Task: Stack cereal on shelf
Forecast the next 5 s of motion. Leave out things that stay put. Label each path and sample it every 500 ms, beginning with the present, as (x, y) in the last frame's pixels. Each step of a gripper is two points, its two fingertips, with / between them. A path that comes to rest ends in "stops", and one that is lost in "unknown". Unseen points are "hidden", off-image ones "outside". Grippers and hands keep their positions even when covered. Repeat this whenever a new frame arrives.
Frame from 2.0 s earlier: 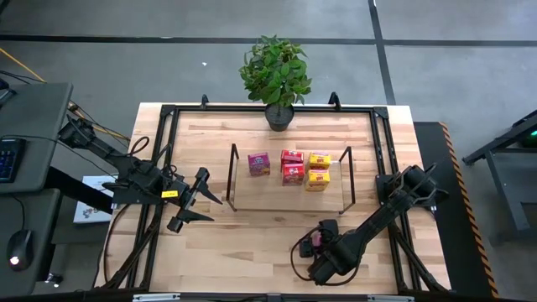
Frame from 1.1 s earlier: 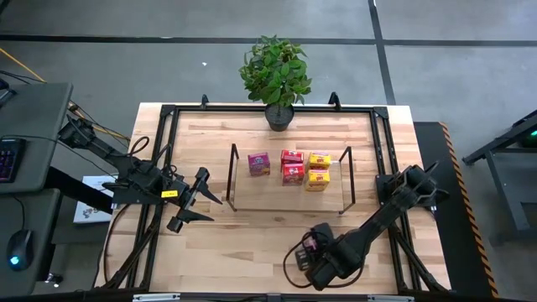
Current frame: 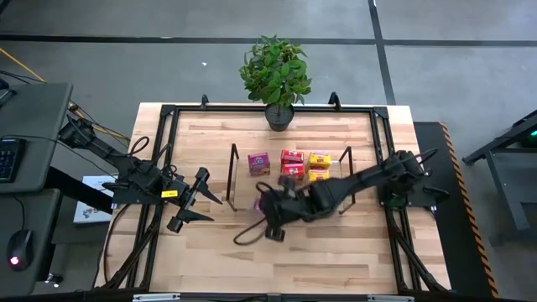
purple cereal box: (264, 206) (259, 181) stops
robot's right gripper: (266, 215)/(268, 208) (264, 194)/(264, 187) (263, 184)/(263, 177) (263, 185)/(263, 179) (262, 185)/(262, 172) (263, 179)/(264, 166) (279, 183)/(280, 172) (293, 180)/(293, 178) (313, 183)/(313, 183) (315, 178)/(315, 178) (331, 174)/(331, 174)

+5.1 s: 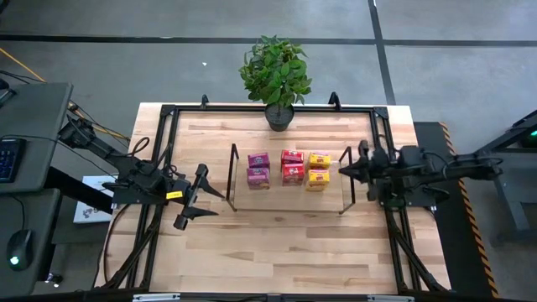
robot's left gripper: (225, 198)/(219, 214) (225, 198)/(219, 214) (225, 198)/(219, 214) (225, 198)/(219, 214) (225, 198)/(219, 214) (225, 197)/(220, 212) (219, 154)/(219, 165) (217, 166)/(217, 166) (220, 171)/(220, 171) (219, 167)/(219, 167) (214, 174)/(214, 174)

